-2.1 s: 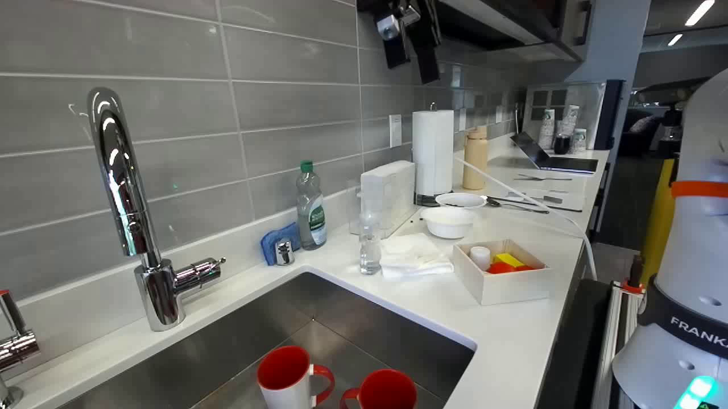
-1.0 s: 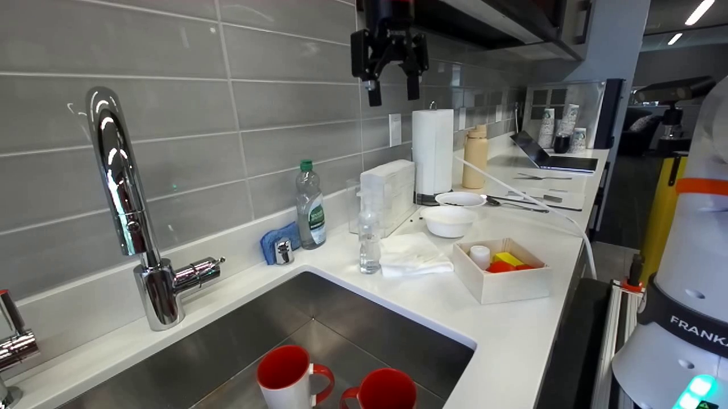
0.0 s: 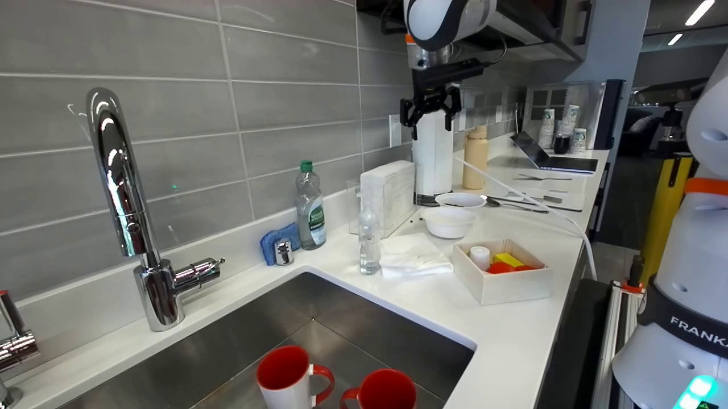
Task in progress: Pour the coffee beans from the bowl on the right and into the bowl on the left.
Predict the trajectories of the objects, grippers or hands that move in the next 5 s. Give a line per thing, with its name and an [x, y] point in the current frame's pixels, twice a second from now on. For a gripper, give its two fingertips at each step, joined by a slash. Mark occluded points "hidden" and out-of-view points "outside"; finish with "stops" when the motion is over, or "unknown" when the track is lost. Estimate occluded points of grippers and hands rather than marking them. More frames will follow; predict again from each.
gripper: [447, 129]/[416, 138] [446, 155]/[417, 165] [453, 166]/[427, 178] [461, 179]/[435, 191] [465, 187]/[438, 198] [453, 191]/[426, 199] [456, 200]/[430, 209] [446, 205]/[431, 209] [435, 204]/[434, 204] [434, 201]/[434, 201] [434, 192]/[433, 193]

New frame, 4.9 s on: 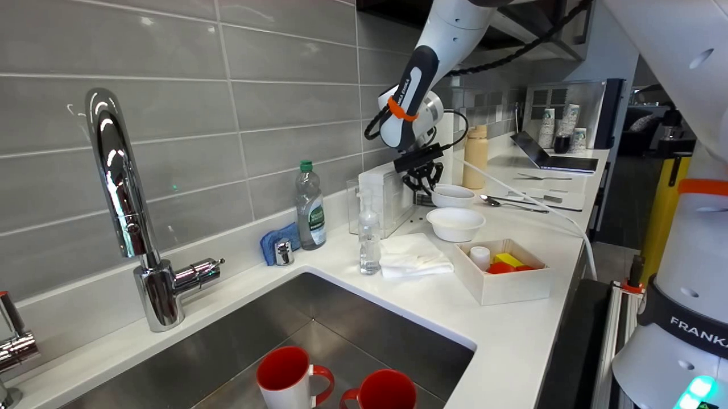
white bowl: [452, 199] [452, 189] [454, 172] [456, 167] [457, 172] [457, 178] [443, 184] [432, 185] [434, 184] [438, 183] [443, 181]
coffee beans: hidden hidden hidden hidden hidden [450, 176] [442, 185] [433, 188] [437, 188] [441, 188] [447, 187]
gripper: [432, 194]/[432, 194] [435, 188]/[435, 188] [430, 169]/[429, 169] [440, 157]/[439, 158] [440, 159]/[439, 159] [434, 168]/[433, 168] [419, 171]/[419, 171] [412, 172]/[411, 171] [415, 168]/[414, 167] [424, 162]/[423, 162] [433, 164]/[432, 164]

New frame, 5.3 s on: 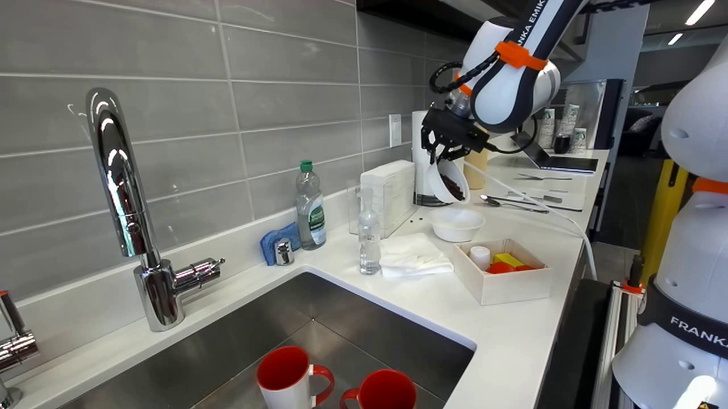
white bowl: [447, 181] [446, 176] [444, 172] [440, 170] [429, 169] [419, 173] [416, 182] [419, 199] [420, 199] [420, 194] [420, 187]
coffee beans: [452, 186] [452, 181] [450, 177] [445, 175] [435, 176] [424, 180] [423, 193] [425, 212] [428, 215] stops
gripper: [433, 163]/[433, 163] [437, 156]/[436, 156] [430, 153]/[430, 152] [426, 150]/[425, 150] [416, 150]/[416, 150] [405, 151]/[405, 151] [402, 161]/[402, 160] [409, 174]/[408, 174] [410, 178]/[409, 178] [411, 169]/[411, 169] [413, 166]/[412, 165]

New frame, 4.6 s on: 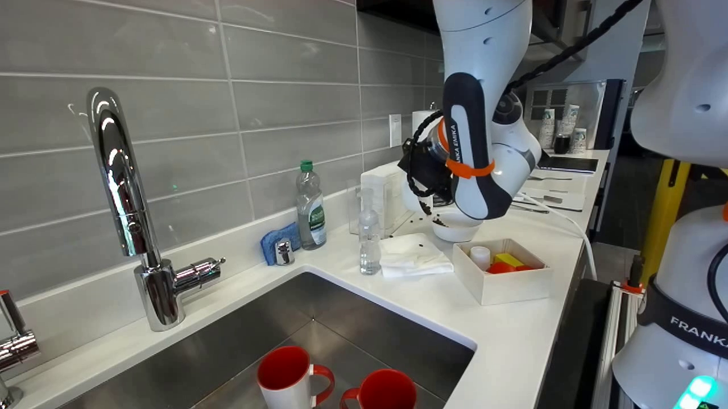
white bowl: [420, 193] [420, 186] [420, 178] [419, 170] [418, 166] [418, 163] [417, 164] [424, 167] [441, 173] [459, 179] [473, 180]
gripper: [411, 168]/[411, 168] [413, 164]/[412, 163] [412, 151]/[411, 151] [415, 144]/[415, 143] [413, 134]/[413, 134] [413, 129]/[413, 128] [414, 128]/[414, 127] [420, 131]/[420, 131] [426, 138]/[425, 138] [443, 146]/[442, 146] [463, 164]/[463, 164]

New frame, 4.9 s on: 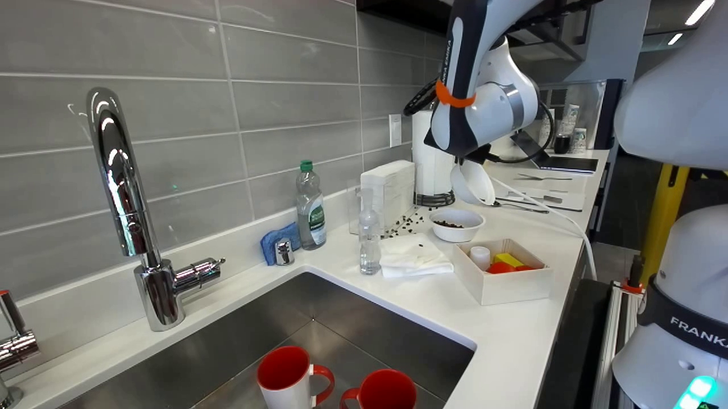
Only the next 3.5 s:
white bowl: [472, 183] [477, 174] [481, 171] [486, 185] [490, 195] [487, 204] stops
gripper: [460, 161]/[459, 161] [466, 158]/[465, 158] [463, 153]/[462, 153] [472, 171]/[471, 171] [471, 182]/[470, 182] [469, 188]/[469, 188] [476, 183]/[464, 185] [479, 173]/[453, 177]

